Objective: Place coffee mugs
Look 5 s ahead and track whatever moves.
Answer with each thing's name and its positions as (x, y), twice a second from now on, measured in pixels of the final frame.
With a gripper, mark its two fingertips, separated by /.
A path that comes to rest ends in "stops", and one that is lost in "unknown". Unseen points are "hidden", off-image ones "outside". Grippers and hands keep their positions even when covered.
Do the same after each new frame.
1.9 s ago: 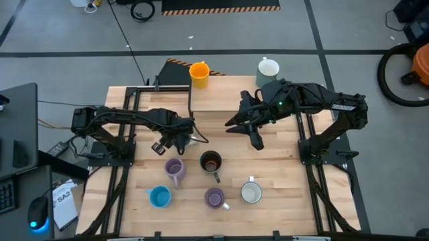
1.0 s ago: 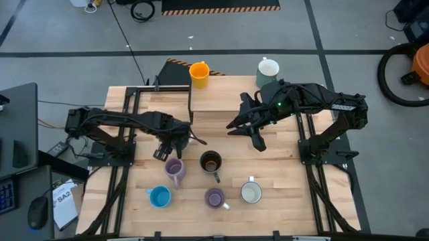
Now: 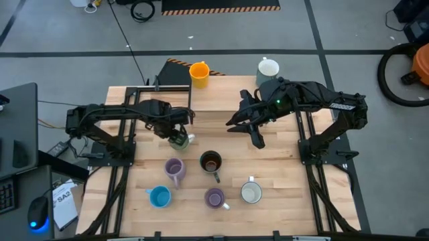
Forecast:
robot's left gripper: (168, 138)/(174, 140) (168, 141)/(174, 142) (169, 145)/(174, 145) (171, 138)/(172, 138) (171, 132)/(171, 133) (170, 130)/(171, 131) (177, 126)/(177, 127) (177, 125)/(177, 126) (178, 125)/(178, 127) (180, 121)/(179, 127) (176, 118)/(176, 124)
robot's right gripper: (227, 131)/(226, 125) (228, 135)/(227, 129) (230, 141)/(228, 136) (230, 141)/(228, 135) (229, 138)/(227, 132) (231, 145)/(229, 139) (231, 146)/(229, 140) (227, 140)/(227, 134) (227, 139)/(226, 133) (227, 140)/(226, 133) (229, 143)/(228, 137)

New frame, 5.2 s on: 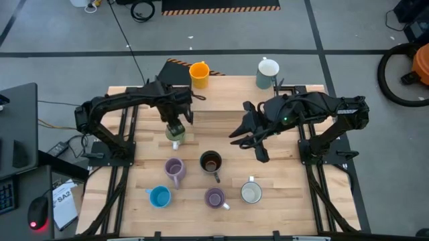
robot's left gripper: (173, 124)/(175, 128) (172, 136)/(178, 139) (174, 148)/(180, 150) (175, 148)/(181, 149) (174, 146)/(180, 147) (170, 143)/(176, 144) (172, 140)/(178, 141) stops

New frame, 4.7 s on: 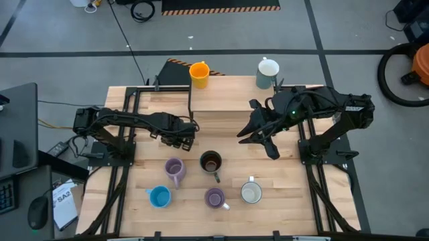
green mug with white handle: hidden hidden (198, 138) (204, 125) (206, 109) (204, 98) (200, 95) stops
robot's left gripper: (174, 142)/(177, 143) (176, 141)/(179, 142) (190, 144)/(192, 145) (193, 134)/(195, 135) (199, 116)/(202, 117) (192, 106)/(195, 107) (190, 101)/(193, 102) stops

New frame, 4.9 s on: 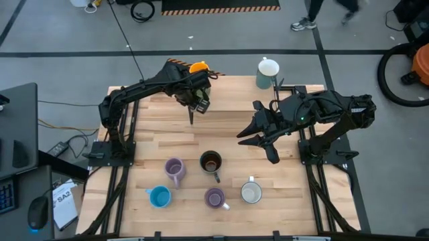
robot's left gripper: (190, 103)/(193, 105) (192, 101)/(196, 103) (198, 103)/(202, 105) (197, 102)/(200, 104) (198, 100)/(204, 102) (198, 98)/(205, 101) (202, 96)/(205, 104) (209, 91)/(210, 99) (210, 94)/(210, 101) (208, 97)/(208, 103) (206, 98)/(207, 101)
robot's right gripper: (238, 143)/(237, 137) (238, 144)/(237, 137) (238, 144)/(237, 137) (238, 144)/(237, 137) (238, 144)/(237, 137) (238, 144)/(237, 137) (239, 143)/(238, 137) (236, 135)/(236, 129) (235, 129)/(234, 124) stops

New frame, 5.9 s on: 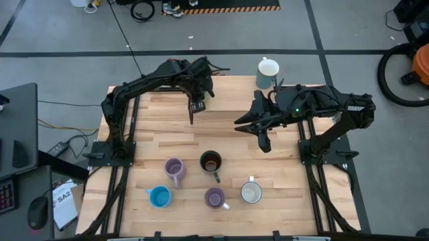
robot's left gripper: (201, 97)/(202, 99) (200, 95)/(200, 98) (201, 95)/(201, 98) (202, 95)/(203, 97) (203, 94)/(204, 97) (205, 95)/(205, 98) (211, 111)/(211, 113) (204, 122)/(205, 125) (189, 111)/(191, 114) (188, 105)/(189, 107) (187, 97)/(187, 99)
robot's right gripper: (234, 129)/(234, 123) (234, 129)/(234, 123) (234, 129)/(234, 123) (234, 129)/(234, 123) (234, 129)/(234, 123) (239, 125)/(240, 119) (246, 120)/(247, 115) (240, 133)/(240, 128) (226, 116)/(227, 111) (221, 106)/(222, 103) (220, 95)/(220, 92)

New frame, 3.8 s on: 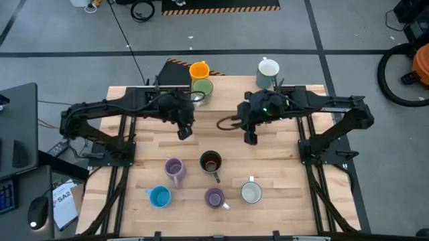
robot's left gripper: (194, 118)/(195, 120) (188, 110)/(189, 113) (187, 98)/(187, 101) (189, 100)/(189, 102) (189, 103)/(189, 105) (192, 103)/(192, 105) (194, 109)/(194, 111) (191, 110)/(191, 112) (191, 104)/(192, 106) stops
robot's right gripper: (231, 125)/(231, 120) (223, 110)/(224, 105) (220, 98)/(221, 95) (218, 93)/(219, 90) (213, 92)/(214, 90) stops

